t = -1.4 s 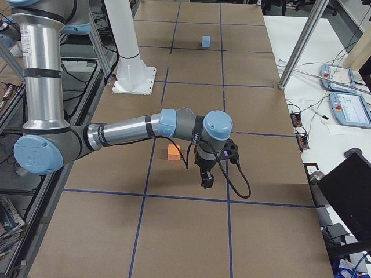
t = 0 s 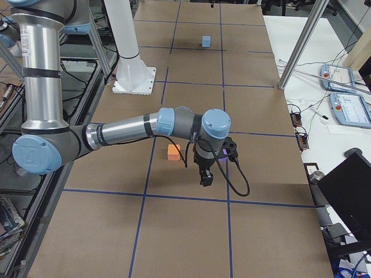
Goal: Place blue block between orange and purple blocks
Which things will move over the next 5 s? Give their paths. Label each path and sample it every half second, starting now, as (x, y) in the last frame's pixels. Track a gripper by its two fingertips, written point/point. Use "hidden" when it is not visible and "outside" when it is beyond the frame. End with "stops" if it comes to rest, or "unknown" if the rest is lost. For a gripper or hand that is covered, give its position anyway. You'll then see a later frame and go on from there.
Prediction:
light blue block: (206, 42) (206, 42) (206, 42) (206, 42) (206, 44) (207, 51) (205, 62) (202, 74) (200, 80) stops
left gripper: (206, 186)/(205, 183) (205, 186)/(204, 183) (204, 185)/(203, 182) (204, 186)/(202, 183) (204, 186)/(202, 183) (204, 186)/(202, 183) (204, 186)/(202, 183) (204, 186)/(202, 183) (206, 177)/(205, 174) (210, 162)/(209, 160) (212, 142)/(211, 139)
right gripper: (212, 8)/(212, 6) (209, 22)/(209, 20) (207, 36)/(207, 34) (205, 43)/(205, 40) (204, 48)/(205, 44) (205, 55)/(206, 51) (204, 66)/(204, 61) (201, 78)/(201, 73) (202, 70)/(202, 66) (207, 46)/(207, 43) (210, 28)/(210, 26)

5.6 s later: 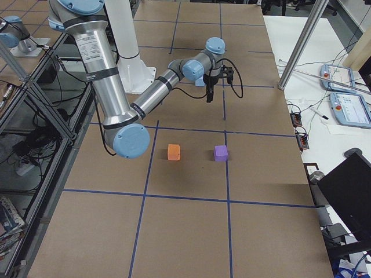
light blue block: (200, 80) (200, 80) (200, 80) (200, 80) (201, 80) (202, 81) (210, 92) (205, 114) (200, 137) (197, 150) (197, 152)
left gripper: (209, 103)/(209, 100) (199, 84)/(199, 82) (202, 75)/(202, 72) (202, 78)/(202, 75) (202, 81)/(202, 77) (203, 85)/(203, 80) (210, 96)/(210, 91) (206, 119)/(206, 113) (201, 142)/(201, 136) (200, 156)/(200, 150) (204, 159)/(203, 154)

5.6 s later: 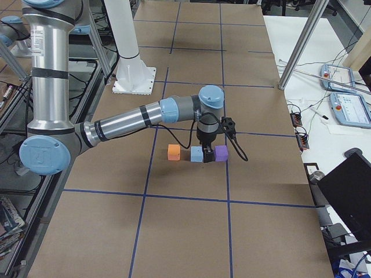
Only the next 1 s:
left gripper: (208, 162)/(207, 159) (200, 176)/(199, 173) (192, 189)/(191, 186)

